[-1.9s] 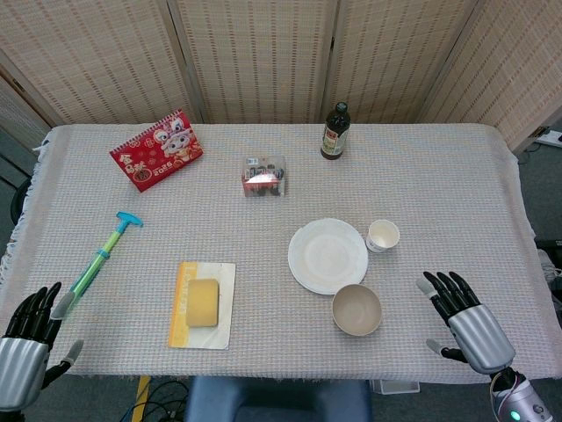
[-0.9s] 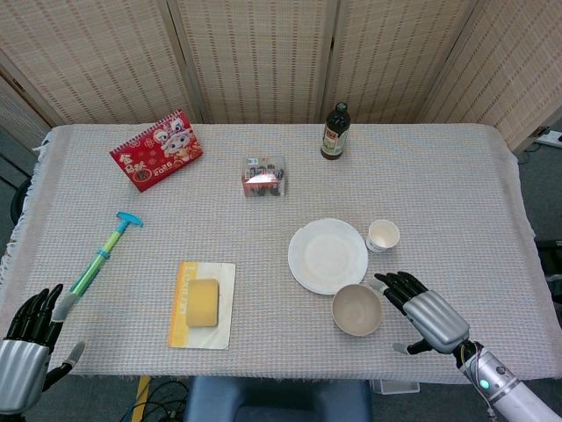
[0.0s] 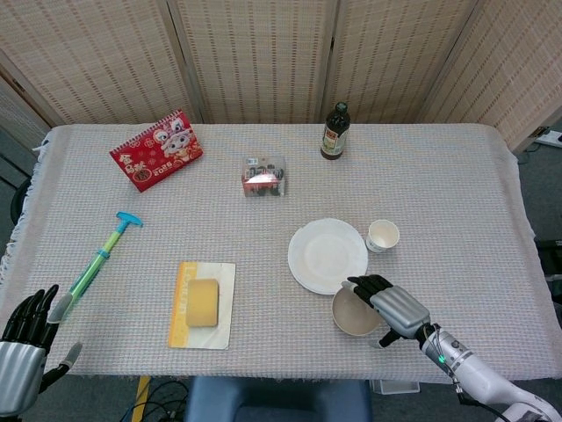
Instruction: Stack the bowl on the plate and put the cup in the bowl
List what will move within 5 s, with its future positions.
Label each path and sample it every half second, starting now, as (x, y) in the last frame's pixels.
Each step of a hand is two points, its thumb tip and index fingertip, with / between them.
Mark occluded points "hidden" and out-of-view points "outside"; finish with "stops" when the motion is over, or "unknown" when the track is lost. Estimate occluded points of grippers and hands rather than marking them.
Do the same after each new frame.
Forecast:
beige bowl: (357, 309) (357, 309) (357, 309) (355, 307) (351, 299) (346, 276) (338, 258) (335, 251) stops
right hand: (370, 343)/(342, 284) (365, 342)/(339, 284) (363, 339)/(337, 283) (361, 336)/(337, 279) (356, 327)/(333, 269) (351, 304)/(331, 245) (339, 284)/(325, 227) (334, 275)/(323, 220) (337, 277)/(325, 220) (351, 268)/(339, 207) (384, 258)/(373, 197)

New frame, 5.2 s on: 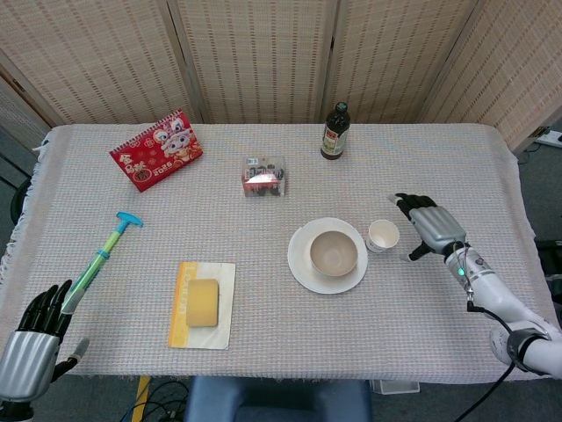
white paper cup: (382, 236) (382, 236) (382, 236) (382, 236) (382, 235) (375, 231) (354, 247) (343, 251) (336, 250) stops
left hand: (87, 339)/(82, 290) (86, 339)/(80, 290) (85, 340)/(79, 290) (85, 340)/(79, 290) (84, 341)/(78, 292) (86, 342)/(81, 292) (84, 342)/(78, 292) (80, 342)/(72, 292) stops
right hand: (401, 257)/(389, 197) (398, 262)/(386, 208) (390, 259)/(380, 214) (383, 252)/(377, 216) (378, 248)/(375, 218) (372, 247)/(367, 213) (352, 262)/(345, 228) (341, 266)/(335, 233) (337, 265)/(329, 229) (342, 266)/(330, 215) (371, 277)/(362, 216)

